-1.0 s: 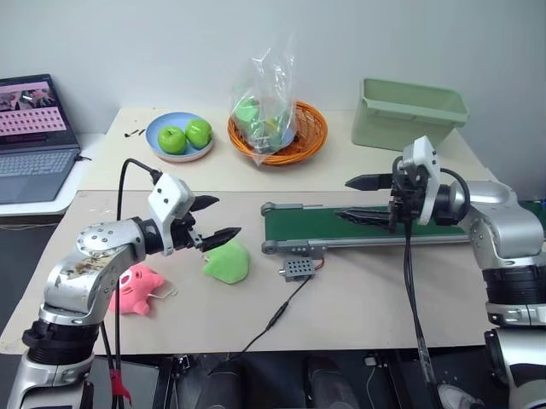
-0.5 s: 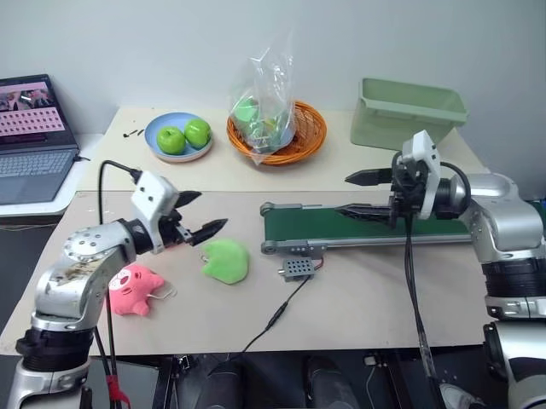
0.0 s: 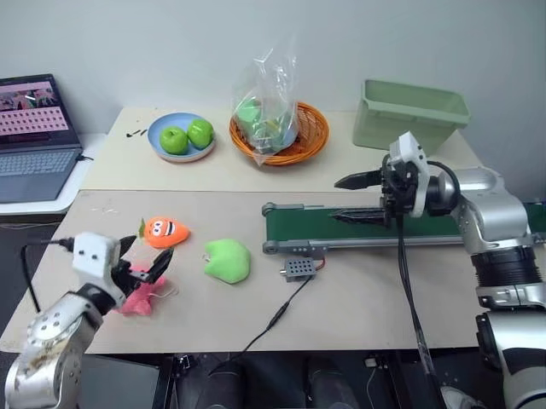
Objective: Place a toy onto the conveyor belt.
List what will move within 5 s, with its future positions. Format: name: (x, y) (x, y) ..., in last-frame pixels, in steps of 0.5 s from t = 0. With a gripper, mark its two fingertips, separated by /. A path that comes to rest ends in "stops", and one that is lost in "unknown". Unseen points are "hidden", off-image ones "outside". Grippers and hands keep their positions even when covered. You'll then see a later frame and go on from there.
pink plush toy: (136, 290) (136, 290) (136, 291) (171, 263) (232, 217) (281, 190) (293, 209) (296, 217) (301, 227) (345, 225) (393, 224)
left gripper: (136, 236)/(173, 248) (127, 258)/(158, 262) (125, 275)/(146, 275) (165, 248)/(181, 251) (232, 199)/(244, 209) (282, 170)/(294, 184) (294, 190)/(306, 202) (297, 198)/(309, 211) (303, 198)/(317, 224) (307, 166)/(328, 195) (247, 203)/(262, 236)
right gripper: (334, 185)/(328, 216) (336, 185)/(330, 216) (338, 185)/(331, 216) (343, 186)/(334, 217) (349, 188)/(338, 219) (356, 190)/(343, 220) (364, 190)/(347, 221) (362, 195)/(348, 227) (363, 196)/(348, 228) (363, 193)/(348, 225) (372, 176)/(358, 212)

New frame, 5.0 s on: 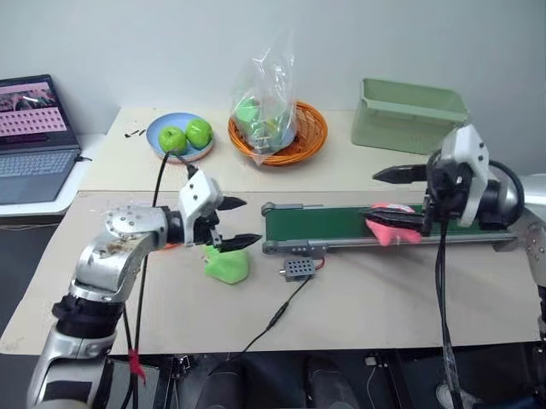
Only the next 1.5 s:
pink plush toy: (393, 224) (441, 223) (465, 222) hidden
left gripper: (247, 203)/(262, 236) (221, 181)/(246, 213) (219, 166)/(248, 196) (229, 158)/(258, 187)
right gripper: (372, 176)/(358, 212) (348, 174)/(340, 208) (340, 170)/(335, 204) (345, 168)/(338, 202)

